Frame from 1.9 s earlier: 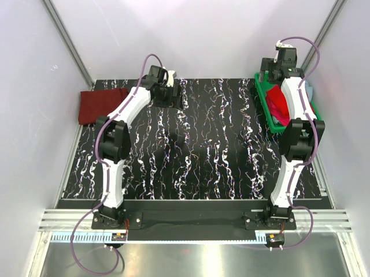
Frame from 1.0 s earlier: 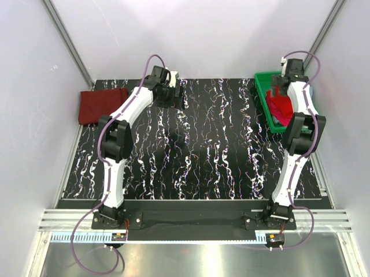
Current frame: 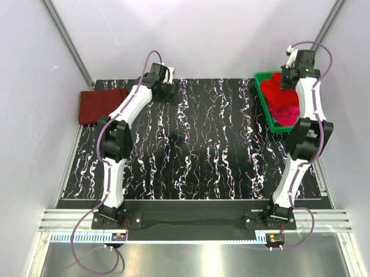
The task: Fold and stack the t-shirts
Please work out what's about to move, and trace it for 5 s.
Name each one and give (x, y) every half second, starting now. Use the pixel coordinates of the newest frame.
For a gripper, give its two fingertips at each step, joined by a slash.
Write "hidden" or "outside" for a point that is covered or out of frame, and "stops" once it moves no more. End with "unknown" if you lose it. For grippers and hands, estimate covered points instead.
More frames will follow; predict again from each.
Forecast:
bright red t-shirt: (282, 93) (237, 88) (216, 114) (174, 116) (175, 147) stops
left gripper: (177, 104)/(171, 104) (144, 71)/(134, 74) (142, 69)/(132, 72) (122, 68)/(112, 70) (140, 74)/(131, 78) (127, 86)/(118, 90) (117, 88)/(107, 91) (117, 89)/(107, 92) (115, 91)/(105, 94) stops
right gripper: (282, 86)/(284, 87) (249, 71)/(251, 73) (220, 102)/(222, 104) (180, 102)/(182, 103) (202, 119)/(210, 116) (179, 120)/(189, 121) (158, 148)/(167, 144) (150, 163)/(159, 156) (151, 165)/(158, 159) (151, 158)/(159, 156) (152, 155)/(160, 155)

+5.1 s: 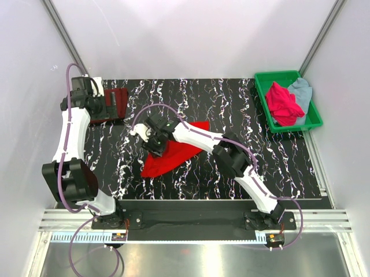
bright red t-shirt: (175, 147) (170, 143) (154, 131) (187, 118) (195, 114) (185, 124) (184, 139) stops
left gripper: (113, 92)/(103, 95) (109, 92)/(98, 96) (104, 93)/(94, 96) (106, 94)/(96, 97) (108, 94)/(97, 98) (108, 94)/(98, 98) (109, 95)/(99, 99) (113, 96)/(103, 100) stops
right gripper: (152, 155)/(160, 156) (150, 141)/(152, 142) (136, 101)/(137, 103) (190, 76)/(192, 78) (189, 75)/(192, 77) (178, 95)/(182, 96) (211, 112)/(220, 112) (203, 97)/(211, 97) (196, 118)/(204, 117) (191, 118)/(198, 117) (193, 115)/(200, 114)

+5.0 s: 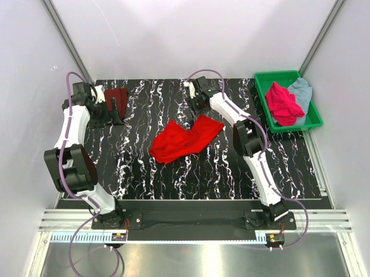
bright red t-shirt: (184, 140) (184, 140) (184, 140) (184, 140) (185, 117) (189, 103) (202, 92) (210, 96) (196, 91) (200, 97) (206, 102)
left gripper: (114, 98)/(104, 102) (114, 98)/(104, 102) (114, 98)/(104, 102) (114, 98)/(104, 102) (128, 117)/(118, 117) (141, 118)/(131, 118) (153, 119)/(143, 118) (162, 122)/(151, 121) (155, 120)/(145, 120) (166, 131)/(157, 132) (178, 144)/(169, 145)
right gripper: (193, 115)/(200, 114) (202, 115)/(208, 114) (202, 115)/(206, 115) (203, 117)/(205, 117) (197, 65)/(199, 66) (197, 39)/(198, 41) (207, 15)/(208, 18) (203, 18)/(205, 21) (178, 12)/(180, 14) (198, 29)/(199, 31) (220, 48)/(222, 50)

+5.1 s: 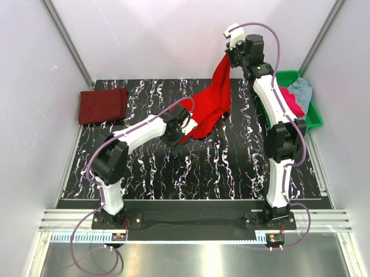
bright red t-shirt: (207, 104) (205, 106) (203, 108) (203, 110) (204, 112) (208, 108) (210, 97) (207, 108) (205, 127) (194, 125) (194, 124)
left gripper: (181, 148)/(173, 149) (186, 146)/(178, 147) (191, 143)/(183, 145) (186, 139)/(183, 140) (169, 121)/(166, 123) (149, 113)/(147, 115) (123, 110)/(121, 112) (117, 114)/(115, 115) (133, 115)/(131, 117) (145, 115)/(142, 115) (155, 124)/(148, 122)
right gripper: (227, 53)/(228, 55) (227, 55)/(229, 57) (227, 58)/(229, 59) (228, 59)/(230, 60) (237, 53)/(239, 55) (256, 33)/(257, 36) (283, 22)/(284, 25) (295, 32)/(296, 35) (258, 44)/(259, 46) (235, 62)/(236, 64) (233, 68)/(234, 69)

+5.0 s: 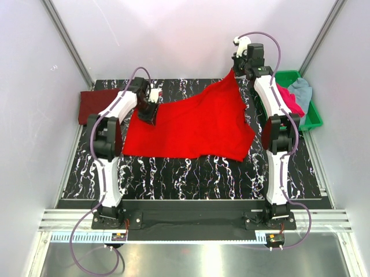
bright red t-shirt: (194, 123) (194, 123) (194, 123) (194, 123) (196, 121) (211, 107) (211, 103) (205, 109) (198, 115) (191, 121) (196, 117)
left gripper: (156, 125)/(148, 122) (154, 128)/(145, 125) (151, 128)/(143, 125) (149, 126)/(144, 125) (144, 118)/(142, 118) (130, 84)/(128, 86) (106, 79)/(105, 82) (112, 84)/(111, 86) (120, 90)/(118, 91) (127, 95)/(126, 97) (123, 93)/(121, 95)
right gripper: (232, 68)/(234, 70) (232, 68)/(234, 70) (233, 68)/(235, 70) (234, 68)/(236, 69) (240, 63)/(242, 64) (273, 33)/(275, 36) (328, 50)/(329, 53) (305, 57)/(306, 59) (278, 63)/(280, 65) (252, 68)/(253, 70) (263, 72)/(264, 74)

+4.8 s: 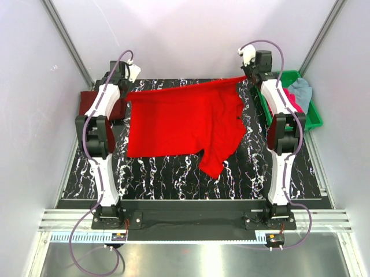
bright red t-shirt: (190, 121) (209, 111) (215, 110) (210, 120) (203, 139) (193, 148) (186, 159) (187, 167) (189, 142) (188, 107) (185, 104)
left gripper: (127, 96)/(125, 98) (115, 88)/(113, 91) (82, 75)/(80, 77) (83, 83)/(82, 86) (101, 115)/(100, 118) (85, 116)/(84, 119) (76, 121)/(76, 124) (105, 128)/(104, 131) (125, 103)/(123, 105) (124, 89)/(123, 91) (88, 91)/(87, 93)
right gripper: (246, 76)/(247, 77) (298, 65)/(299, 67) outside (348, 64)/(349, 67) (297, 109)/(297, 111) (298, 121)/(298, 124) (305, 124)/(305, 127) (276, 122)/(277, 124) (259, 88)/(260, 90) (261, 66)/(262, 68) (288, 88)/(289, 91)

